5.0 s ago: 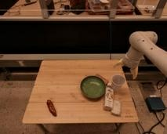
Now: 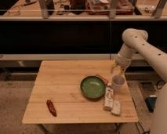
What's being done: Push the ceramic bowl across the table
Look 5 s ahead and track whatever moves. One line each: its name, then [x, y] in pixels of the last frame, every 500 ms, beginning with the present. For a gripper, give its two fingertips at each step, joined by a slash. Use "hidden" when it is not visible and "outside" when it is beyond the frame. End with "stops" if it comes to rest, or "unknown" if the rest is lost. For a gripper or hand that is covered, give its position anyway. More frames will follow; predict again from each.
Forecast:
robot's right gripper: [119, 77]/[109, 72] [116, 76]/[106, 71] [117, 78]/[107, 73] [114, 77]/[104, 72] [115, 79]/[105, 74] [117, 80]/[107, 75] [113, 80]/[103, 76] [113, 80]/[105, 77] [100, 80]/[99, 80] [89, 85]/[88, 84] [90, 87]/[85, 85]

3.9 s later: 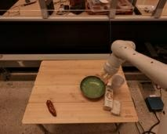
green ceramic bowl: [93, 87] [93, 87] [93, 87] [93, 87] [93, 87] [93, 87] [92, 87] [91, 87] [91, 87] [90, 87] [89, 87]
robot's right gripper: [103, 80]/[102, 79] [91, 84]/[90, 84] [88, 86]/[86, 85] [93, 87]/[86, 83] [94, 86]/[88, 83] [96, 86]/[89, 82] [87, 86]/[86, 85] [85, 87]/[84, 86] [85, 88]/[81, 86] [84, 87]/[78, 84] [86, 86]/[80, 84]

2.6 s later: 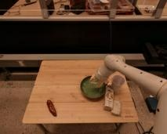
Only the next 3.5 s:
green ceramic bowl: [93, 87] [92, 87] [91, 87] [91, 87] [90, 87] [89, 87] [88, 86] [87, 86]
robot's right gripper: [95, 86]/[88, 82] [86, 86]/[85, 86] [84, 87]/[83, 87] [85, 88]/[80, 86] [84, 86]/[78, 83] [86, 86]/[80, 84] [85, 86]/[79, 84] [82, 85]/[76, 83]

